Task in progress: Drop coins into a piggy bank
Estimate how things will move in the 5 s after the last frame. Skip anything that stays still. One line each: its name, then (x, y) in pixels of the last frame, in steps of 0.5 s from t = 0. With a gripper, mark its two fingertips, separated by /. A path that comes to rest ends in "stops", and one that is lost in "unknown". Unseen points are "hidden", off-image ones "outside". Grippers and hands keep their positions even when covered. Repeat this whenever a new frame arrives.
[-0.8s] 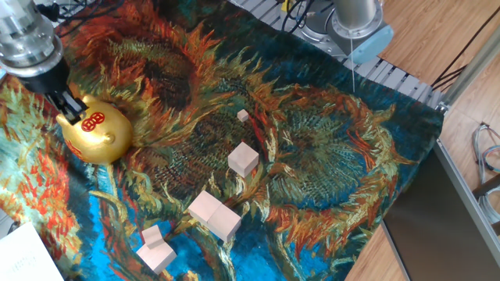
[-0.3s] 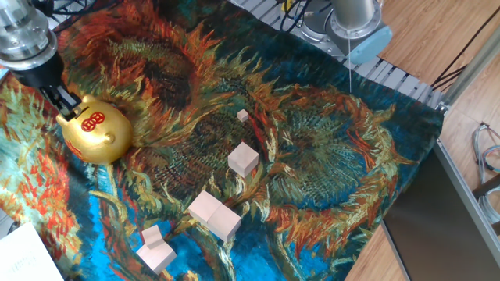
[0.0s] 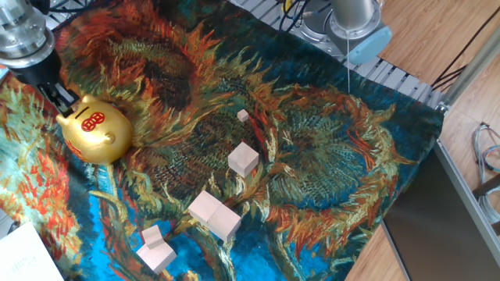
gripper: (69, 114)/(69, 113) (67, 111)/(67, 111) (67, 114)/(67, 113) (69, 116)/(68, 116) (70, 117)/(70, 117) (72, 119)/(71, 118) (75, 118)/(72, 116) (79, 119)/(68, 113) (78, 118)/(68, 112) (73, 109)/(72, 109) (82, 116)/(82, 116)

